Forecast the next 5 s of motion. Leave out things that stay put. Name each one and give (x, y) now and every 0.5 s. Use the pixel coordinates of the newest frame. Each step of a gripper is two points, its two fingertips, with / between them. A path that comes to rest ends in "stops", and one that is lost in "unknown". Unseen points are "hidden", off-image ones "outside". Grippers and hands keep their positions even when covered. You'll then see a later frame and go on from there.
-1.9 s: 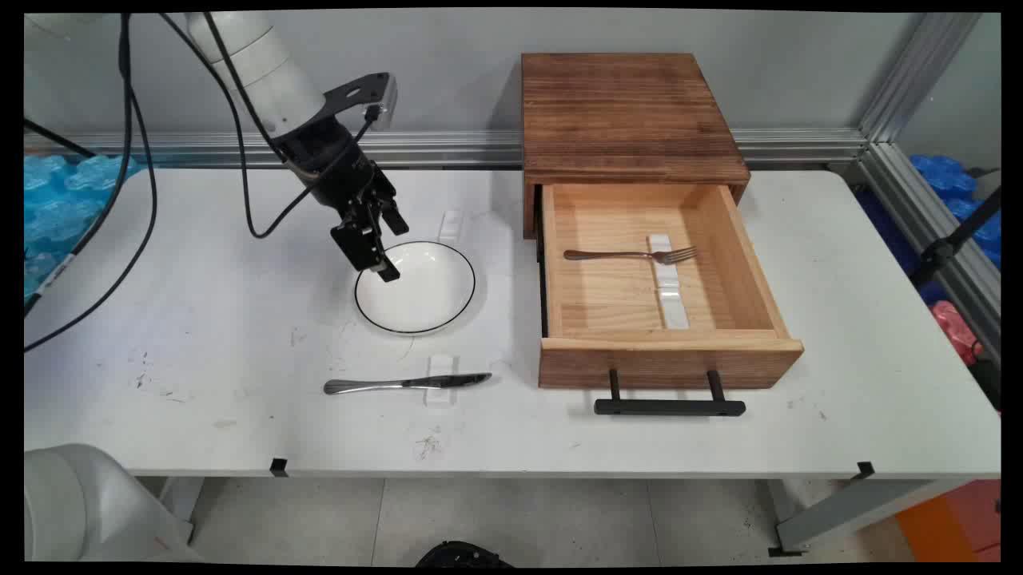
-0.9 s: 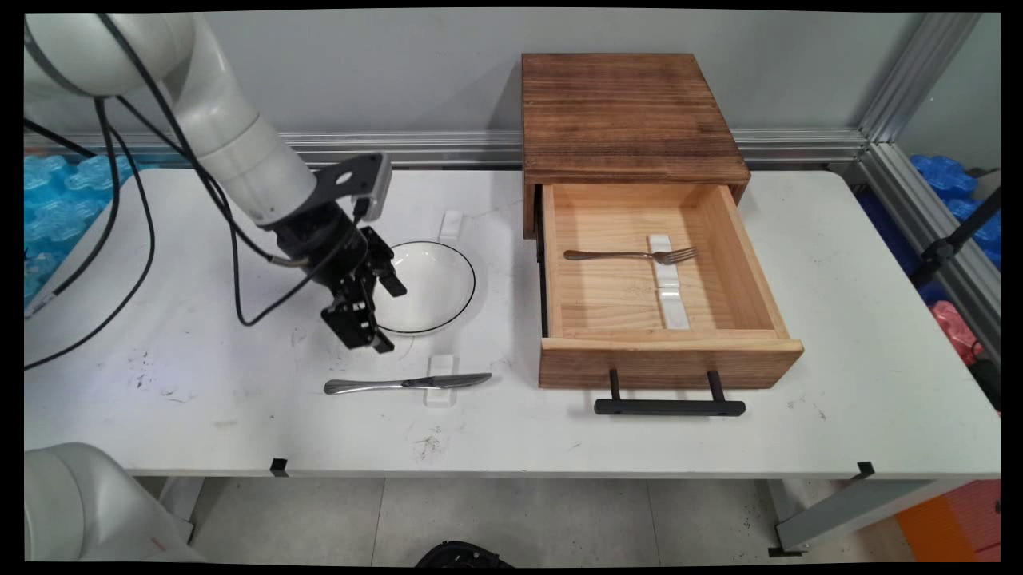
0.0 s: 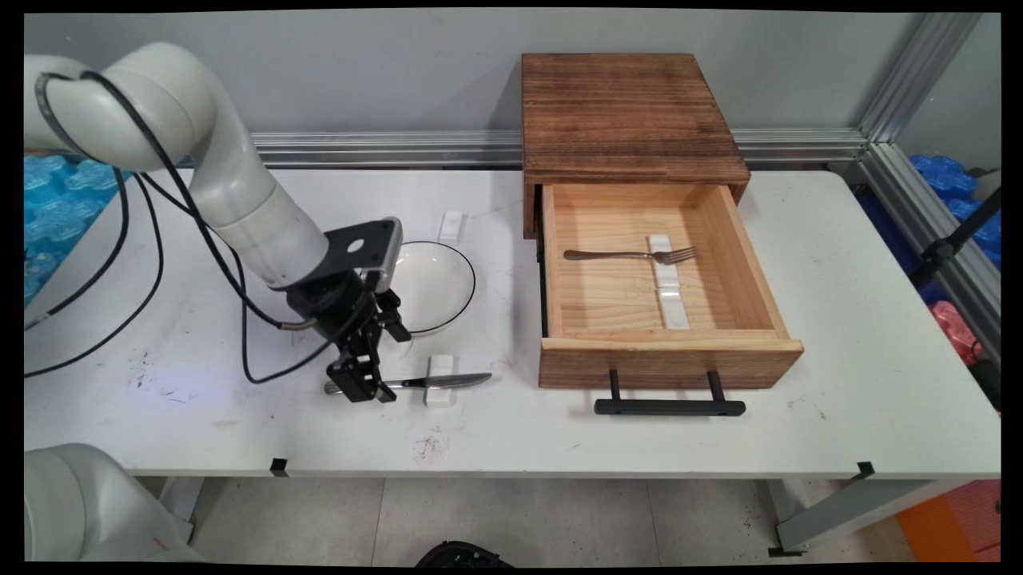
silver table knife: (408, 383) (408, 383) (408, 383) (408, 383) (408, 381) (409, 379) (409, 366) (409, 351) (419, 324) (445, 287) (480, 254)
black robot gripper: (390, 398)/(406, 337) (395, 406)/(407, 346) (398, 411)/(408, 351) (407, 396)/(413, 367) (410, 390)/(414, 372) (411, 386)/(414, 375) (412, 373)/(415, 363) (411, 359)/(413, 348) (421, 333)/(424, 322) (445, 297)/(447, 287) (480, 265)/(481, 254)

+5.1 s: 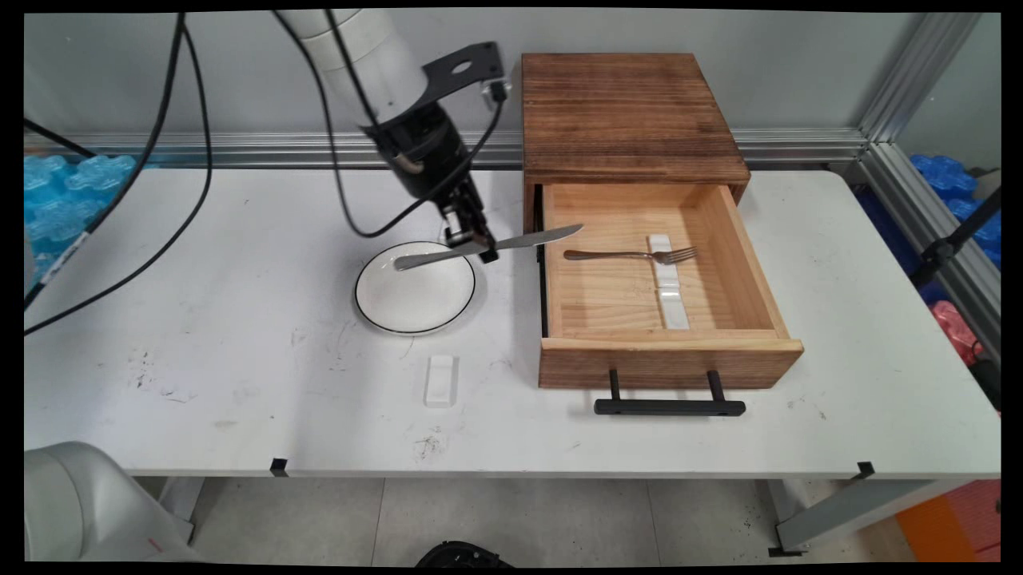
silver table knife: (489, 246) (547, 231) (607, 222) (645, 223) (657, 232) (664, 248) (669, 262) (668, 278) (667, 295) (663, 302) (660, 304)
black robot gripper: (489, 257)/(491, 246) (546, 243)/(546, 232) (604, 235)/(604, 224) (642, 235)/(642, 224) (654, 244)/(654, 233) (661, 259)/(661, 248) (667, 273)/(666, 262) (667, 289)/(665, 278) (663, 305)/(662, 294) (659, 312)/(658, 301) (657, 314)/(656, 302)

